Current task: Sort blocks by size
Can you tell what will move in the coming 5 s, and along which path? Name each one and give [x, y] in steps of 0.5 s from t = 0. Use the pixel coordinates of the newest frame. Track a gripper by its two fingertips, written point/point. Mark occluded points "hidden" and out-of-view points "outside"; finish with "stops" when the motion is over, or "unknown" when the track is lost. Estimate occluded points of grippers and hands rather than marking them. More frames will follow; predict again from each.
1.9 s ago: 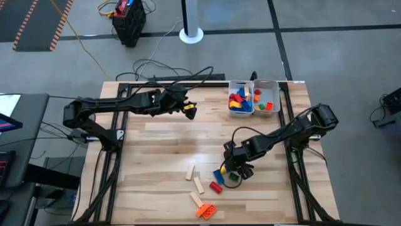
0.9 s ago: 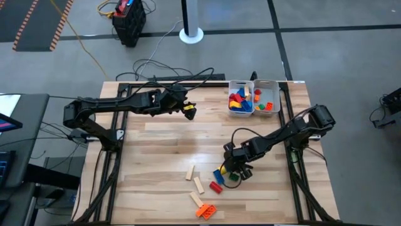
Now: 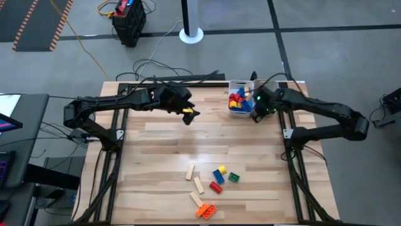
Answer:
robot's left gripper: [195, 106]/[199, 112] [192, 104]/[196, 111] [194, 109]/[197, 116] [189, 95]/[194, 101] [189, 91]/[193, 98] [190, 94]/[192, 102] [190, 95]/[192, 103] [190, 95]/[192, 103] [190, 95]/[192, 102] [192, 97]/[195, 104] [197, 104]/[202, 110]
robot's right gripper: [257, 111]/[262, 107] [256, 112]/[264, 107] [241, 144]/[240, 134] [239, 173]/[240, 163] [228, 179]/[231, 169] [230, 182]/[235, 172] [231, 183]/[236, 173] [232, 182]/[237, 173] [234, 176]/[237, 171] [245, 151]/[248, 146] [254, 119]/[257, 115]

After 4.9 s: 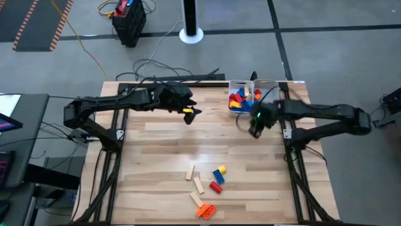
robot's left gripper: [197, 104]/[201, 110] [197, 106]/[204, 112] [200, 114]/[206, 120] [193, 108]/[199, 113] [194, 106]/[199, 112] [191, 108]/[195, 115] [189, 110]/[192, 117] [189, 110]/[191, 117] [189, 108]/[190, 115] [187, 104]/[189, 111] [186, 103]/[187, 111]
robot's right gripper: [252, 126]/[255, 122] [265, 108]/[269, 104] [257, 110]/[262, 104] [248, 151]/[245, 142] [233, 170]/[231, 160] [223, 174]/[221, 164] [223, 172]/[226, 161] [225, 175]/[231, 164] [223, 176]/[229, 165] [218, 172]/[226, 162] [218, 170]/[228, 164]

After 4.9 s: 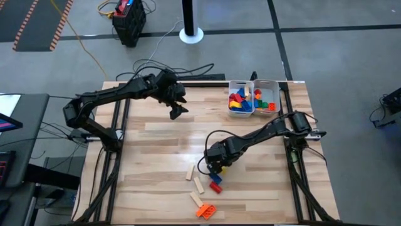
short yellow cylinder: [222, 169] hidden hidden hidden hidden hidden [267, 97] stops
robot's left gripper: [186, 103]/[188, 110] [186, 103]/[187, 111] [185, 103]/[186, 110] [183, 104]/[185, 111] [184, 105]/[188, 110] [197, 118]/[200, 125] [192, 129]/[196, 137] [200, 155]/[200, 164] [208, 162]/[202, 171] [214, 169]/[208, 177] [215, 171]/[208, 181]
robot's right gripper: [218, 170]/[228, 163] [220, 173]/[229, 167] [222, 171]/[227, 168] [236, 144]/[240, 139] [261, 114]/[265, 110] [265, 106]/[271, 100] [241, 126]/[241, 118] [247, 131]/[248, 124] [259, 130]/[263, 125] [258, 137]/[264, 134] [258, 138]/[264, 135]

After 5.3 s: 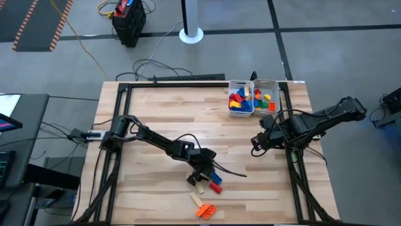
long blue brick: [216, 178] [219, 158] [223, 138] [224, 120] [225, 115] [225, 114] [227, 113] [232, 112] [239, 107] stops
robot's left gripper: [214, 172]/[209, 180] [216, 171]/[213, 175] [221, 134]/[221, 138] [221, 113]/[222, 118] [219, 110]/[220, 115] [222, 110]/[223, 115] [223, 111]/[224, 117] [217, 108]/[221, 116] [207, 124]/[212, 129] [201, 144]/[207, 149] [187, 160]/[193, 164]
robot's right gripper: [258, 138]/[263, 135] [257, 138]/[263, 135] [255, 134]/[260, 131] [235, 125]/[238, 121] [228, 117]/[231, 111] [218, 114]/[221, 109] [219, 113]/[221, 110] [222, 112]/[223, 111] [239, 102]/[241, 101] stops

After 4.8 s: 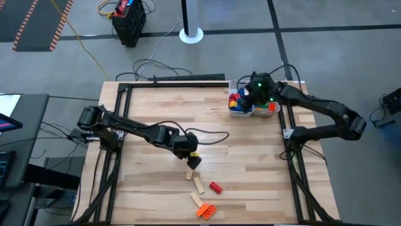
plain wooden plank: [190, 172] [190, 172] [190, 172] [190, 172] [185, 165] [179, 156] [173, 147] [171, 145] [173, 141] [189, 120] [202, 112]
robot's left gripper: [192, 154]/[198, 160] [180, 159]/[186, 162] [186, 163]/[193, 167] [187, 161]/[193, 165] [187, 165]/[193, 169] [180, 154]/[186, 159] [173, 141]/[179, 146] [169, 143]/[175, 147] [172, 146]/[174, 148] [190, 121]/[191, 124] [205, 112]/[205, 114]
robot's right gripper: [237, 102]/[241, 99] [238, 104]/[241, 100] [237, 106]/[239, 102] [237, 107]/[239, 103] [236, 107]/[239, 104] [236, 106]/[239, 103] [237, 106]/[239, 103] [236, 105]/[238, 102] [236, 105]/[238, 102] [234, 113]/[237, 109] [214, 110]/[215, 104]

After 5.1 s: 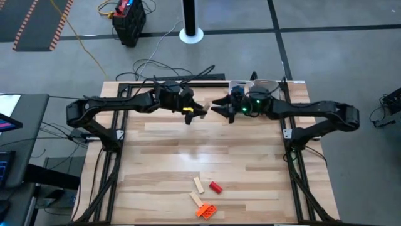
plain wooden plank: [204, 111] [208, 114] [210, 114] [220, 107] [231, 100] [241, 93] stops
robot's left gripper: [206, 111]/[207, 113] [210, 113]/[210, 115] [211, 111]/[212, 114] [208, 110]/[210, 116] [198, 120]/[203, 127] [198, 127]/[203, 135] [198, 129]/[203, 137] [192, 145]/[191, 157] [205, 166]/[200, 178] [205, 181]/[198, 190] [201, 178]/[195, 186]
robot's right gripper: [211, 108]/[212, 102] [206, 108]/[207, 100] [205, 114]/[205, 108] [206, 113]/[206, 110] [220, 105]/[223, 103] [232, 89]/[236, 87] [238, 87]/[243, 82] [235, 101]/[239, 97] [249, 109]/[252, 105] [254, 111]/[257, 108] [254, 111]/[257, 108]

